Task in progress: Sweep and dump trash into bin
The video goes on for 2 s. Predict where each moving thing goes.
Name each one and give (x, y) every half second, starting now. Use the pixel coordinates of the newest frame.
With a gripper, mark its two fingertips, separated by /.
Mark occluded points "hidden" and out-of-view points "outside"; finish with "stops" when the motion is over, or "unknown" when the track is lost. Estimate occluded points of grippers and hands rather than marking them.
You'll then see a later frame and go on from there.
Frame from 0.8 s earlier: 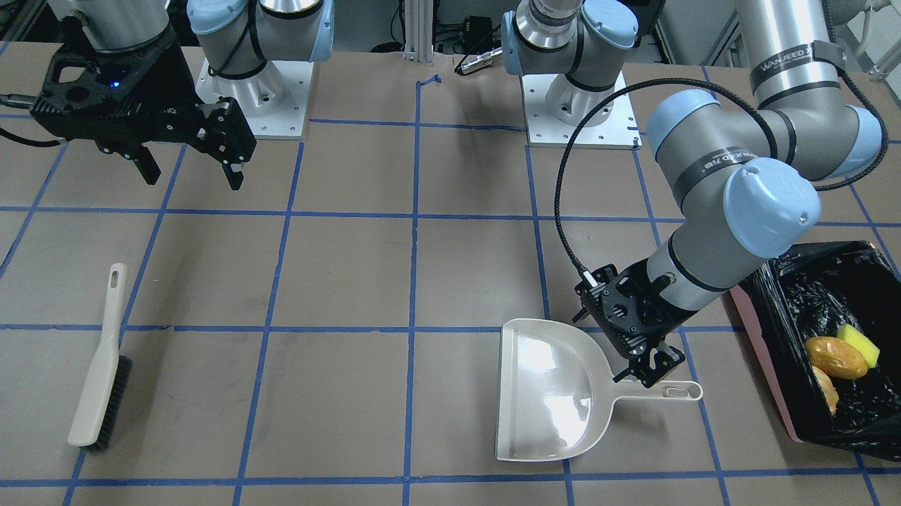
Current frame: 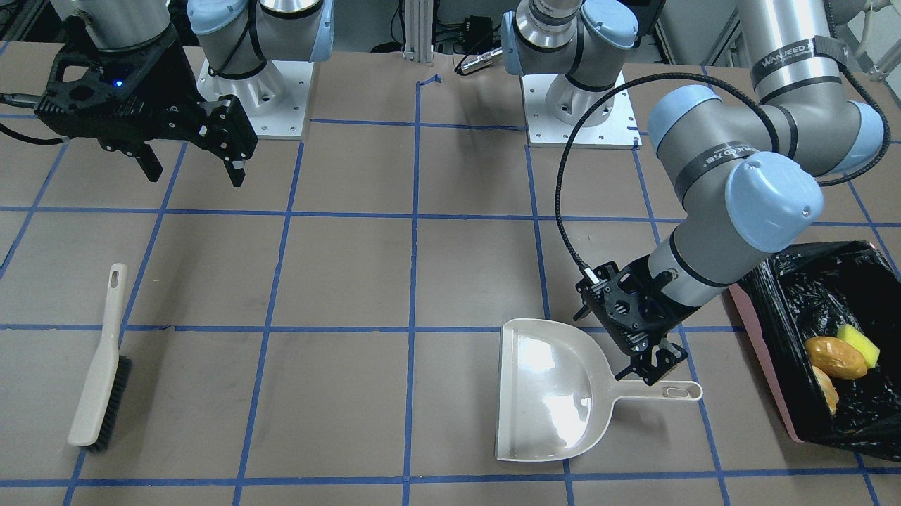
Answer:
robot's left gripper: (615, 374)/(577, 321) (616, 373)/(578, 319) (616, 371)/(576, 319) (621, 366)/(571, 320) (634, 347)/(573, 320)

